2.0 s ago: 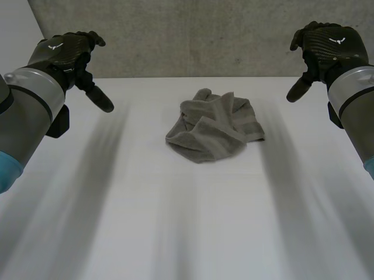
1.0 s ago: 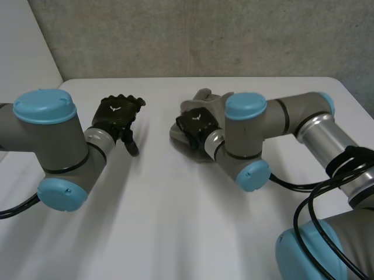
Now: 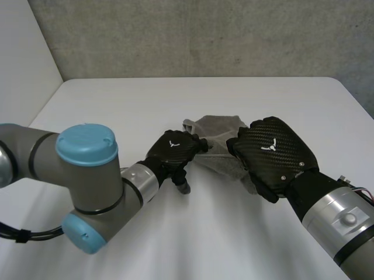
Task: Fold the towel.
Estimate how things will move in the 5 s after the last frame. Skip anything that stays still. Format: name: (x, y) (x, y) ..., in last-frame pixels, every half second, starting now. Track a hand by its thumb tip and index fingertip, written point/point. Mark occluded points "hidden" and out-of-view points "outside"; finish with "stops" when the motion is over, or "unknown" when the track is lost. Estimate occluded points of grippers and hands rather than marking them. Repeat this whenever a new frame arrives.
gray towel: (227, 152) (229, 148) (202, 125) (195, 166) (198, 175) (200, 174) (198, 155) (195, 115) (190, 37) (189, 89) (188, 132)
left hand: (186, 191)/(208, 148) (195, 167)/(204, 153) (154, 64)/(160, 52) (148, 147)/(156, 120) (142, 186)/(153, 161) (141, 173)/(146, 156) (132, 132)/(139, 119) (124, 93)/(134, 82) outside outside (111, 161)/(120, 143)
right hand: (252, 178)/(231, 152) (261, 155)/(244, 127) (245, 102)/(234, 79) (249, 150)/(236, 132) (257, 165)/(246, 149) (259, 160)/(247, 144) (262, 126)/(249, 109) (266, 92)/(250, 76) outside outside (272, 163)/(263, 145)

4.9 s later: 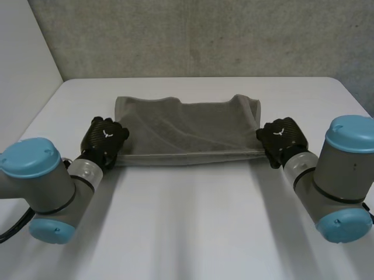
gray towel: (188, 131) (188, 134) (187, 137) (189, 122) (190, 112) (186, 56) (187, 89) (196, 135) (201, 146) stops
left hand: (113, 161)/(122, 143) (105, 163)/(113, 145) (97, 164)/(104, 147) (73, 128)/(80, 109) (33, 44)/(40, 27) outside (102, 143)/(113, 126) (82, 147)/(94, 127) (93, 138)/(105, 121) (111, 131)/(130, 95) (99, 137)/(110, 79)
right hand: (272, 163)/(262, 145) (275, 164)/(266, 147) (278, 165)/(270, 150) (304, 120)/(296, 102) (354, 28)/(343, 10) outside (274, 140)/(259, 123) (318, 130)/(304, 114) (308, 123)/(294, 109) (291, 123)/(276, 97) (301, 151)/(283, 114)

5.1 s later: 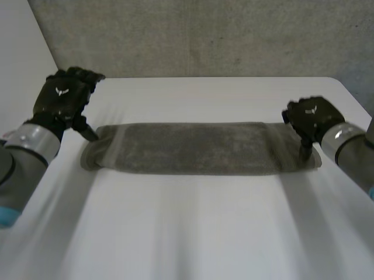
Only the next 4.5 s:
gray towel: (202, 148) (198, 147) (198, 155) (196, 158) (198, 159) (198, 158) (198, 155) (193, 159) (179, 162) (181, 168)
left hand: (95, 139)/(103, 77) (107, 160)/(115, 101) (106, 160)/(113, 101) (118, 162)/(128, 102) (151, 163)/(168, 102) (192, 171)/(209, 118) (147, 162)/(146, 113) (133, 159)/(133, 104) (128, 145)/(125, 86) (144, 146)/(143, 88)
right hand: (304, 157)/(286, 119) (304, 168)/(294, 151) (227, 146)/(214, 128) (188, 165)/(173, 141) (257, 168)/(237, 131) (250, 188)/(234, 159) (252, 185)/(239, 162) (217, 184)/(204, 165) (177, 182)/(160, 155) (210, 173)/(187, 130)

